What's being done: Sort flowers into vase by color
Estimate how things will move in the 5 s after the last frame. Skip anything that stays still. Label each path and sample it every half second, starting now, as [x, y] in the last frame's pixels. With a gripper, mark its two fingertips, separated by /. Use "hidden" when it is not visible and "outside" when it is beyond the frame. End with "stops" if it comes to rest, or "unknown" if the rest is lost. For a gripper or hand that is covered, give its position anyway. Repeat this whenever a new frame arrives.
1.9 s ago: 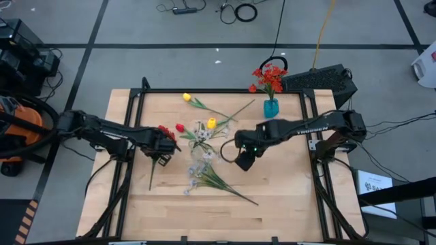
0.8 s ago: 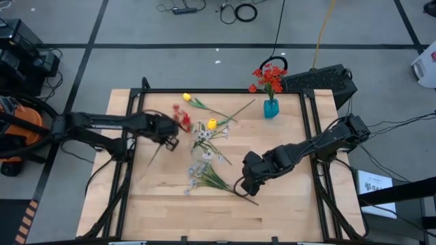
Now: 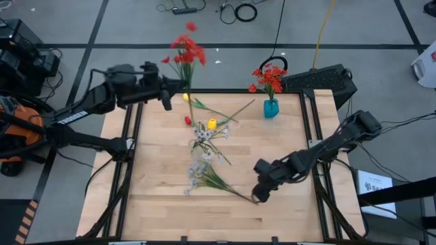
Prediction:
red flower bunch: [187, 68] [223, 82] [262, 97] [268, 99] [268, 95] [268, 97] [271, 98] [271, 101] [284, 92] [292, 90] [294, 82]
robot's left gripper: [187, 82]/[187, 82] [221, 97]/[221, 97] [256, 114]/[256, 114] [264, 114]/[264, 114] [264, 111]/[264, 111] [263, 112]/[263, 112] [263, 114]/[263, 114] [262, 114]/[263, 118] [239, 95]/[240, 99] [203, 75]/[205, 79] [188, 76]/[190, 80]
robot's right gripper: [259, 186]/[259, 186] [270, 144]/[270, 144] [272, 121]/[272, 120] [263, 124]/[264, 119] [261, 123]/[262, 118] [258, 120]/[259, 116] [258, 119]/[258, 118] [258, 119]/[258, 119] [272, 105]/[272, 105] [284, 101]/[284, 101] [285, 89]/[285, 89]

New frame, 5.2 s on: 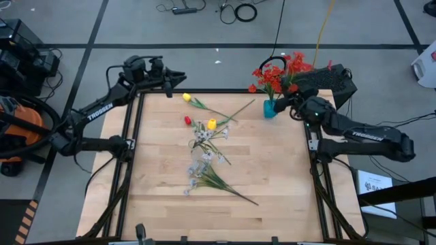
red flower bunch: [294, 78] [279, 78] [279, 77] [280, 81] [280, 86] [281, 89] [282, 90] stops
robot's left gripper: [185, 74]/[186, 77] [184, 73]/[185, 76] [186, 75]/[187, 78] [189, 78]/[190, 81] [189, 78]/[190, 81] [188, 76]/[190, 79] [189, 77]/[191, 80] [188, 77]/[191, 79] [193, 82]/[196, 84] [192, 86]/[195, 88] [186, 104]/[190, 104]
robot's right gripper: [283, 85]/[283, 85] [275, 86]/[276, 86] [276, 82]/[276, 82] [276, 85]/[276, 85] [276, 95]/[276, 95] [274, 99]/[277, 98] [278, 98]/[286, 95] [287, 104]/[295, 102] [290, 116]/[294, 115] [298, 125]/[299, 125] [299, 124]/[299, 124]

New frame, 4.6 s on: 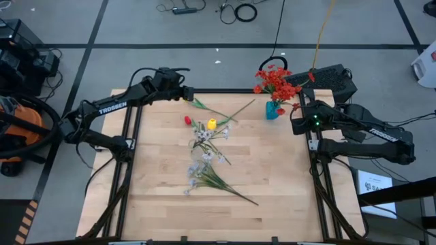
red tulip: [205, 140] [205, 140] [205, 140] [205, 140] [204, 140] [204, 140] [204, 140] [200, 135] [195, 100] [195, 73] [204, 73]
robot's left gripper: [190, 91]/[193, 91] [187, 110]/[190, 109] [191, 122]/[194, 120] [192, 125]/[196, 123] [192, 125]/[196, 123] [192, 125]/[195, 123] [191, 126]/[195, 124] [192, 121]/[192, 121] [191, 87]/[191, 87] [187, 57]/[187, 57] [196, 50]/[196, 50]
robot's right gripper: [299, 125]/[299, 125] [299, 124]/[299, 124] [299, 124]/[299, 124] [299, 124]/[299, 124] [298, 122]/[298, 122] [298, 121]/[298, 121] [298, 120]/[298, 120] [294, 117]/[294, 117] [288, 126]/[288, 126] [256, 107]/[256, 107] [228, 77]/[228, 77]

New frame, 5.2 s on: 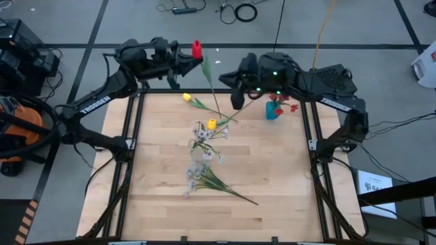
red tulip: [208, 76] [209, 77] [220, 78] [248, 79] [275, 80] [299, 84] [312, 87] [309, 89] [302, 88] [294, 82] [286, 80]
robot's left gripper: [202, 58]/[202, 58] [205, 62]/[205, 62] [206, 61]/[206, 62] [201, 52]/[202, 58] [197, 51]/[198, 57] [195, 65]/[196, 69] [194, 66]/[195, 70] [197, 68]/[198, 71] stops
robot's right gripper: [220, 78]/[221, 77] [208, 85]/[211, 78] [209, 81]/[210, 80] [230, 68]/[230, 68] [275, 76]/[275, 76] [297, 95]/[297, 95] [315, 87]/[315, 87] [310, 92]/[310, 92] [303, 91]/[303, 91] [291, 79]/[291, 79] [285, 77]/[285, 77]

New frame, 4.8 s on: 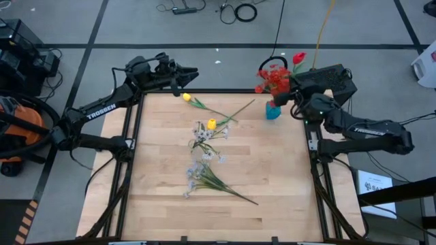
red tulip: [289, 78] [282, 84] [278, 88] [278, 91] stops
robot's left gripper: [197, 69]/[198, 73] [198, 72]/[199, 76] [198, 72]/[199, 75] [199, 75]/[200, 78] [198, 77]/[200, 80] [195, 76]/[199, 78] [198, 86]/[202, 85] [197, 99]/[201, 96] [195, 101]/[199, 97] [193, 105]/[197, 101] [196, 111]/[199, 107]
robot's right gripper: [291, 76]/[291, 76] [282, 85]/[282, 85] [276, 93]/[278, 92] [276, 96]/[282, 94] [282, 102]/[286, 100] [275, 127]/[275, 127] stops

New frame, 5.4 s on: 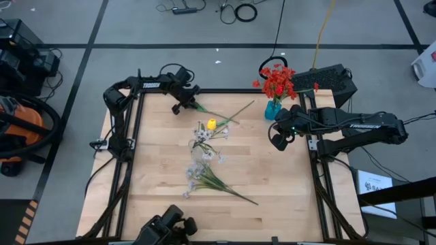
yellow tulip: [208, 111] [203, 112] [203, 112] [203, 112] [203, 112] [204, 112] [198, 111] [189, 104] [179, 91] [174, 89] [180, 109]
red tulip: [228, 120] [223, 122] [223, 122] [223, 122] [223, 122] [223, 122] [214, 127] [210, 133] [210, 140] [210, 144] [210, 144]
robot's left gripper: [195, 113]/[195, 112] [186, 102]/[187, 102] [182, 94]/[182, 94] [183, 97]/[187, 95] [187, 105]/[191, 102] [187, 105]/[191, 103] [188, 107]/[188, 106] [188, 86]/[188, 86] [175, 64]/[176, 64] [163, 70]/[163, 70] [173, 94]/[173, 94]
robot's right gripper: [273, 128]/[273, 128] [270, 126]/[270, 126] [270, 122]/[270, 122] [269, 122]/[269, 122] [269, 122]/[269, 122] [269, 122]/[269, 122] [269, 122]/[269, 122] [270, 121]/[270, 121] [268, 120]/[268, 120] [263, 123]/[263, 123] [262, 125]/[262, 125]

